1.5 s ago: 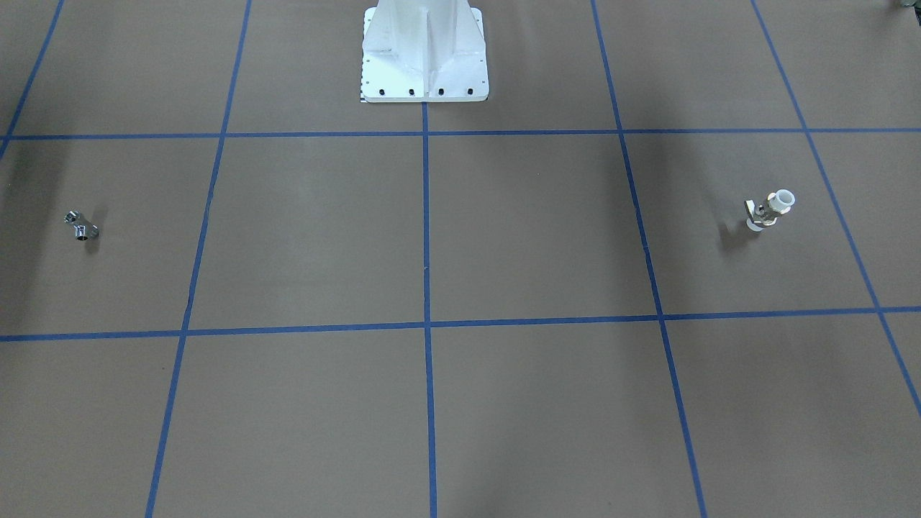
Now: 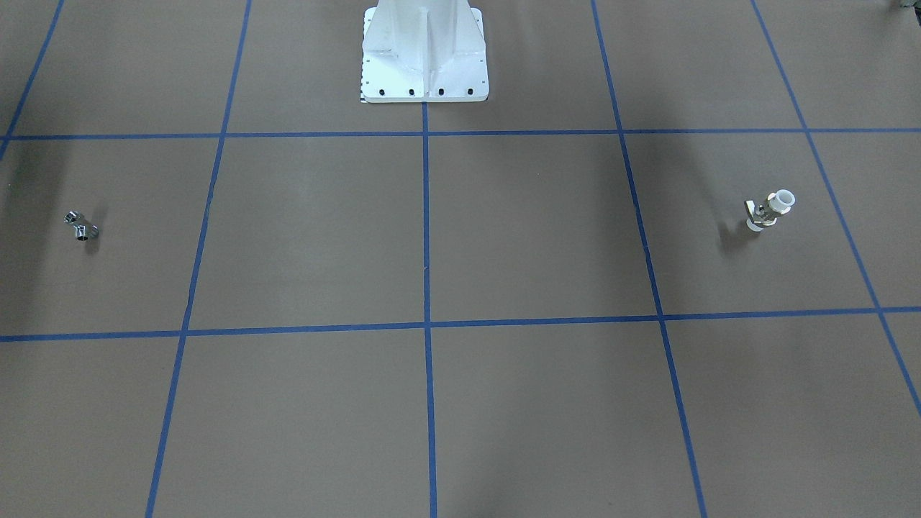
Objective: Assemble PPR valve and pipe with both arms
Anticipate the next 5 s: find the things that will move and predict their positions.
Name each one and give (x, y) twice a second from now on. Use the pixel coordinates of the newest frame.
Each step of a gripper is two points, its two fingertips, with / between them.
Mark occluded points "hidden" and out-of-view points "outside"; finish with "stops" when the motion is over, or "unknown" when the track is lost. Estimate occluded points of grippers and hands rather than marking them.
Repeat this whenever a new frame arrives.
white PPR valve: (768, 210) (768, 210) (768, 210) (768, 210) (768, 210) (768, 210) (766, 207) (724, 209) (623, 218) (523, 227) (459, 233)
robot's left gripper: outside (879, 197)/(824, 190) (833, 206)/(781, 201) (821, 217)/(771, 211) (813, 217)/(764, 210) (804, 213)/(762, 207) (788, 212)/(765, 208) (776, 198)/(752, 194) (675, 189)/(648, 187) (525, 205)/(498, 205) (457, 241)/(430, 241)

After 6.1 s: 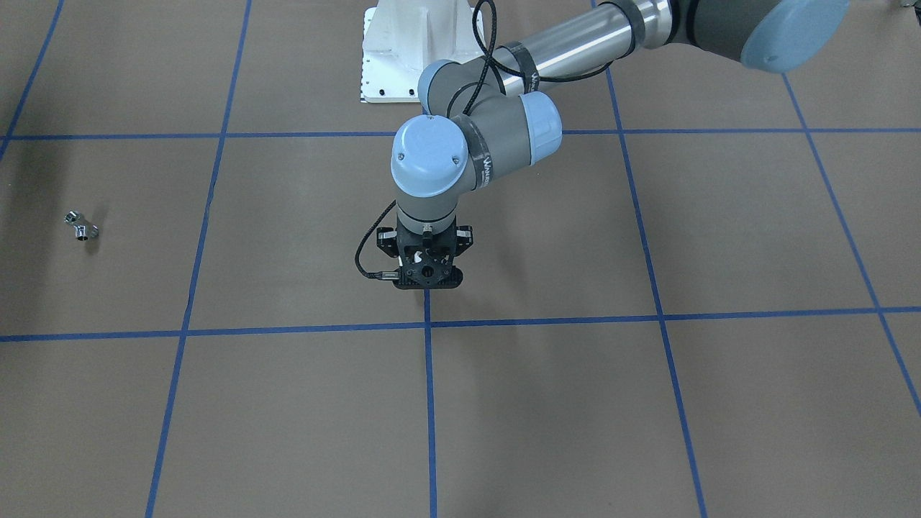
robot's left gripper: (437, 259)/(412, 259) (435, 260)/(411, 259) (435, 260)/(410, 259) (450, 258)/(397, 257) (467, 246)/(412, 244) (517, 233)/(462, 230) (525, 233)/(471, 231) stops
robot's right gripper: outside outside outside outside outside (23, 220)/outside (74, 222)/(14, 232) (109, 221)/(54, 231) (116, 218)/(63, 229) (110, 216)/(60, 228) (103, 221)/(70, 230)

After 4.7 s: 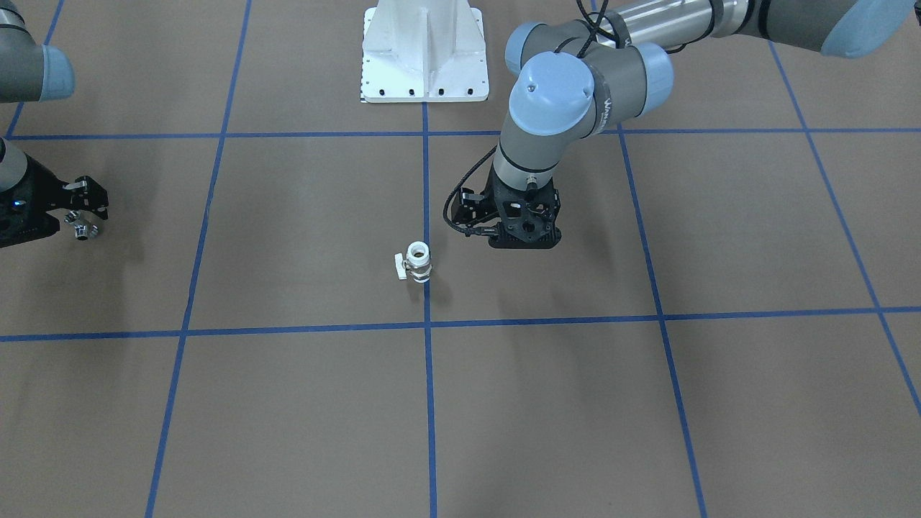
small chrome pipe fitting: (82, 226) (82, 226) (83, 227) (91, 240) (100, 253) hidden hidden hidden hidden hidden hidden
robot's left gripper: (524, 233)/(471, 231) (524, 233)/(471, 231) (524, 233)/(471, 231) (525, 233)/(472, 232) (566, 235)/(512, 229) (632, 217)/(579, 211) (666, 202)/(612, 194) (671, 200)/(617, 192) (674, 206)/(620, 197) stops
robot's right gripper: (109, 218)/(62, 229) (100, 223)/(74, 230) (98, 223)/(77, 230) (81, 225)/(65, 230) (107, 247)/(89, 252) (214, 235)/(193, 240) (294, 220)/(274, 223) (349, 221)/(330, 223) (409, 241)/(391, 242) (430, 238)/(413, 240) (430, 239)/(413, 240)

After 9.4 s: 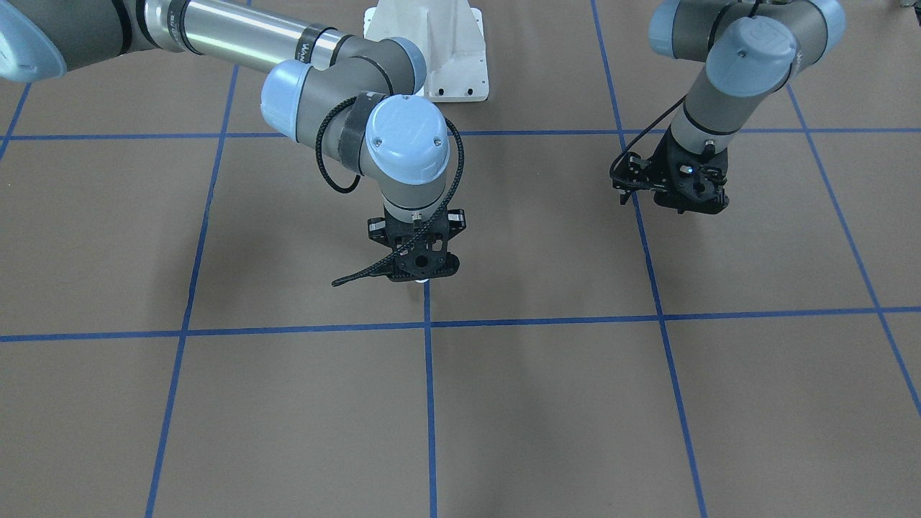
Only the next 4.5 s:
robot's left gripper: (679, 211)/(626, 202) (679, 211)/(627, 202) (681, 211)/(628, 202) (743, 203)/(687, 191) (912, 194)/(850, 180) outside/(918, 176) outside stops
robot's right gripper: (432, 249)/(415, 251) (438, 248)/(409, 251) (451, 245)/(394, 250) (337, 212)/(266, 217) outside outside outside outside outside outside

